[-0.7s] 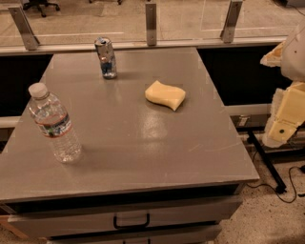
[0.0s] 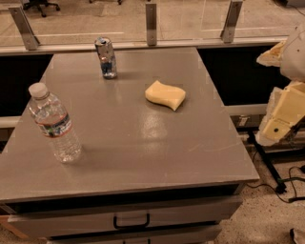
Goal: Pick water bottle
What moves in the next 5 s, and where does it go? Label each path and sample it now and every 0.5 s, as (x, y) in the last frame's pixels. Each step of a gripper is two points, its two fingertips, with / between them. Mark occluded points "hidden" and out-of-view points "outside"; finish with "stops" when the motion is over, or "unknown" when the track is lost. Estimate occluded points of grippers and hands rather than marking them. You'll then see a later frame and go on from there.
clear plastic water bottle: (56, 124) (56, 124) (56, 124) (56, 124) (56, 124) (56, 124) (56, 124) (56, 124) (56, 124) (56, 124) (61, 120)
robot gripper: (257, 60)/(261, 142) (222, 64)/(220, 139) (187, 68)/(178, 135) (163, 70)/(150, 133) (161, 70)/(149, 132) (136, 77)/(122, 142) (115, 83)/(97, 149) (95, 86)/(74, 154) (77, 87)/(54, 154) (61, 102)/(43, 145) (62, 107)/(48, 134)

